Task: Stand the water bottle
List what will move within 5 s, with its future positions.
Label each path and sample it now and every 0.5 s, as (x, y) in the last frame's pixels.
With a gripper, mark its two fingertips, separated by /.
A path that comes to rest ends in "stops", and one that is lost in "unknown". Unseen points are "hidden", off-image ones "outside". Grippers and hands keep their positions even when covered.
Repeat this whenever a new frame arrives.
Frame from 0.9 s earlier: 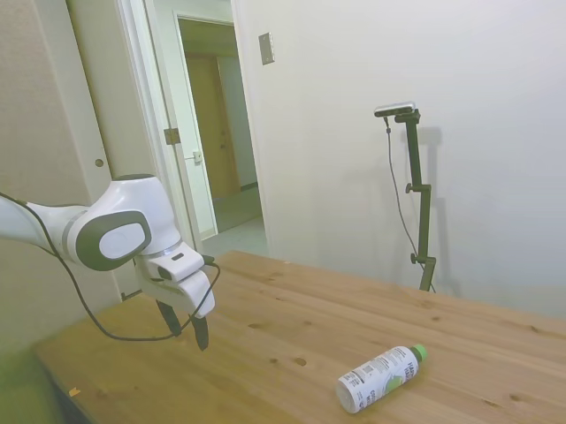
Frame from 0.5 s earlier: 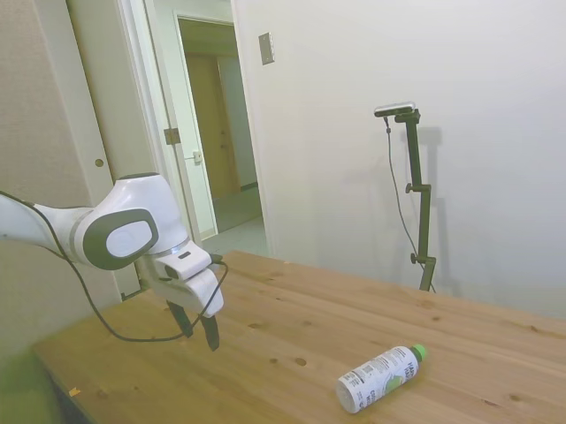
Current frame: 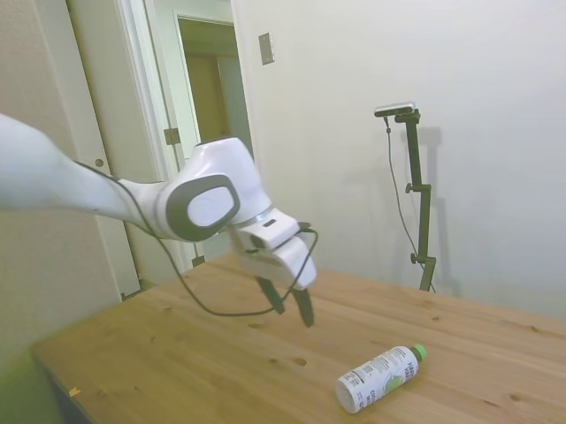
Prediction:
white bottle with green cap: (380, 378) (380, 378) (380, 378) (380, 378) (378, 377) (369, 373) (350, 349) (318, 310) (290, 295) (282, 282) (287, 289)
gripper: (309, 321)/(283, 310) (397, 323)/(365, 310) (426, 344)/(395, 328) (430, 365)/(400, 347) (432, 371)/(402, 352) (422, 366)/(405, 354) (396, 346)/(388, 340) (331, 252)/(327, 248) (286, 248)/(284, 246) (292, 245)/(291, 242) (295, 252)/(295, 249)

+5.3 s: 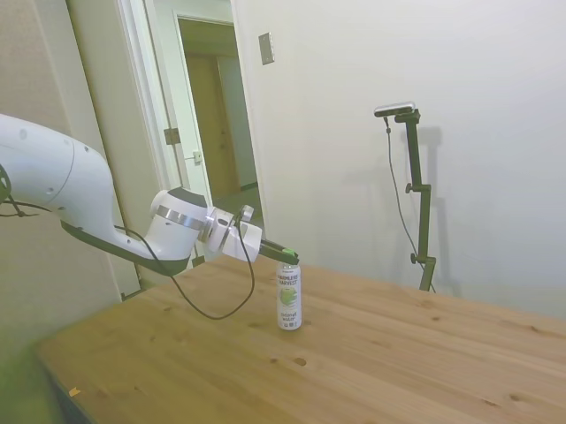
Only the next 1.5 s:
gripper: (295, 260)/(294, 257) (293, 262)/(292, 259) (287, 265)/(286, 259) (263, 257)/(259, 247)

